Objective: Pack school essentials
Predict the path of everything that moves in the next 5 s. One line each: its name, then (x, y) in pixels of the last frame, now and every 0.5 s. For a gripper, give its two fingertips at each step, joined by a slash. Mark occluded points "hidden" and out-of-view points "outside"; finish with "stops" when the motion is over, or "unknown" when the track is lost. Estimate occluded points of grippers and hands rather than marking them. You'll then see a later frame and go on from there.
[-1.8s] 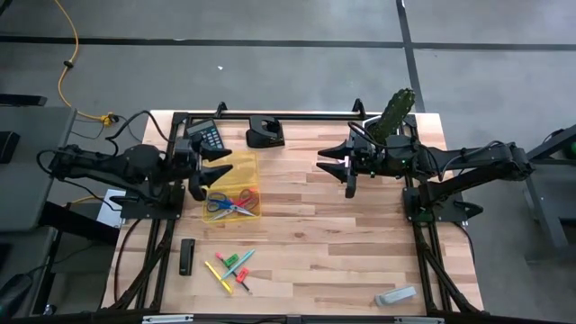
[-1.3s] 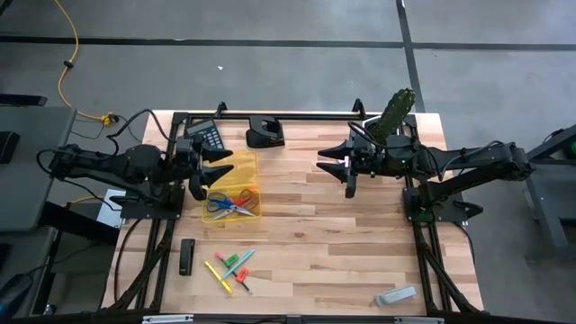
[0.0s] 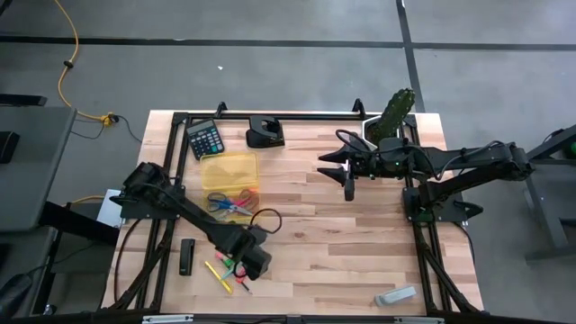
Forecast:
light blue pen: (239, 264) (239, 264) (239, 264) hidden hidden (235, 154) (242, 157) (253, 162) hidden hidden hidden
robot's left gripper: (243, 247)/(251, 258) (237, 254)/(245, 266) (240, 259)/(245, 267) (243, 258)/(243, 259) (249, 218)/(249, 219) (235, 148)/(235, 150) (255, 158)/(255, 159) (255, 158)/(255, 159) (256, 157)/(256, 158) (232, 182)/(232, 183) (234, 199)/(234, 199)

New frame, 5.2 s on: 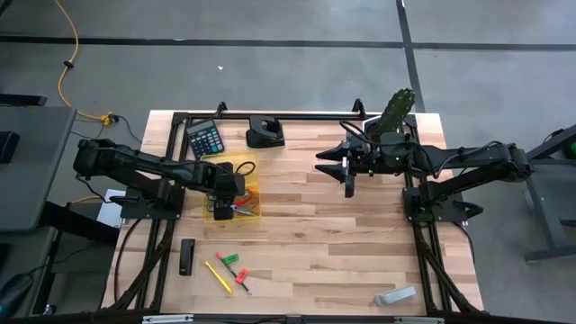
robot's left gripper: (234, 195)/(234, 196) (230, 195)/(230, 200) (240, 184)/(241, 196) (253, 157)/(253, 171) (252, 162)/(250, 174) (253, 160)/(251, 173) (253, 160)/(251, 173) (255, 170)/(254, 182) (237, 231)/(237, 244) (228, 249)/(230, 261) (231, 250)/(233, 262)

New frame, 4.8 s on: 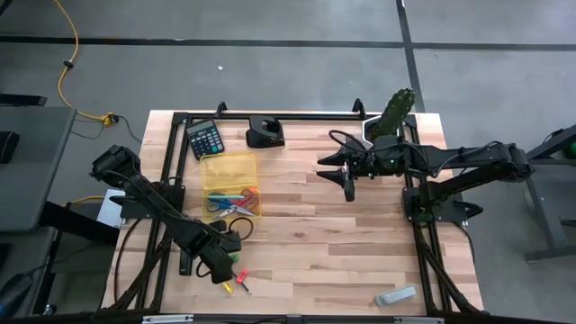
green sharpener: (230, 260) (230, 260) (230, 260) (230, 260) (232, 253) (240, 219) (246, 186) (245, 165) (245, 166) (239, 190) (227, 212)
robot's left gripper: (231, 250)/(233, 262) (230, 252)/(232, 262) (233, 251)/(234, 261) (232, 255)/(234, 264) (230, 253)/(231, 258) (234, 244)/(235, 248) (245, 173)/(245, 178) (248, 163)/(248, 168) (248, 160)/(248, 165) (236, 190)/(238, 194) (226, 210)/(227, 214)

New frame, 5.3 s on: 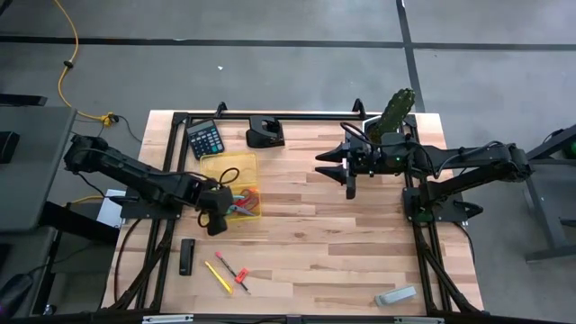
robot's left gripper: (224, 210)/(225, 214) (221, 210)/(223, 217) (250, 173)/(251, 183) (249, 165)/(249, 175) (249, 165)/(249, 175) (256, 203)/(255, 213) (249, 264)/(247, 274) (241, 275)/(246, 283) (240, 273)/(246, 280) stops

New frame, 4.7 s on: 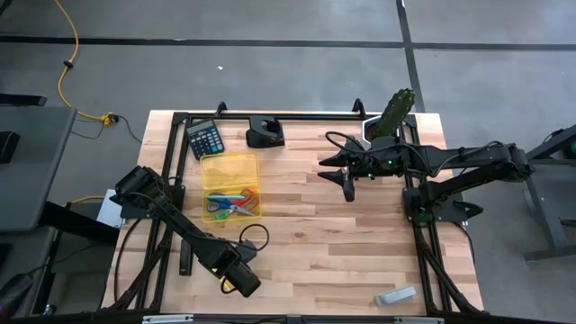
red sharpener: hidden hidden hidden hidden hidden (249, 218) (246, 188) (247, 179) (248, 169) (250, 181) (247, 199)
robot's left gripper: (239, 269)/(245, 276) (239, 269)/(245, 277) (238, 271)/(244, 278) (239, 271)/(241, 275) (243, 259)/(245, 263) (247, 202)/(248, 207) (250, 179)/(249, 184) (251, 168)/(250, 173) (251, 168)/(250, 173) (249, 183)/(250, 186) (246, 201)/(247, 204)
robot's right gripper: (318, 174)/(319, 165) (318, 172)/(320, 163) (319, 173)/(320, 163) (319, 173)/(320, 163) (319, 173)/(321, 164) (319, 175)/(320, 166) (314, 168)/(315, 159) (305, 174)/(305, 164) stops

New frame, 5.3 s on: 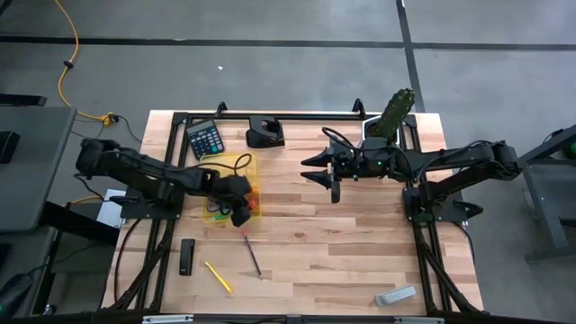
robot's left gripper: (249, 206)/(251, 209) (249, 204)/(252, 212) (255, 163)/(255, 174) (247, 158)/(244, 170) stops
robot's right gripper: (301, 173)/(302, 164) (301, 174)/(302, 164) (301, 174)/(302, 165) (301, 171)/(301, 162) (301, 171)/(301, 162) (306, 166)/(310, 158) (340, 173)/(347, 168) (342, 172)/(348, 167) (347, 171)/(350, 168) (344, 176)/(344, 176) (314, 190)/(314, 190)

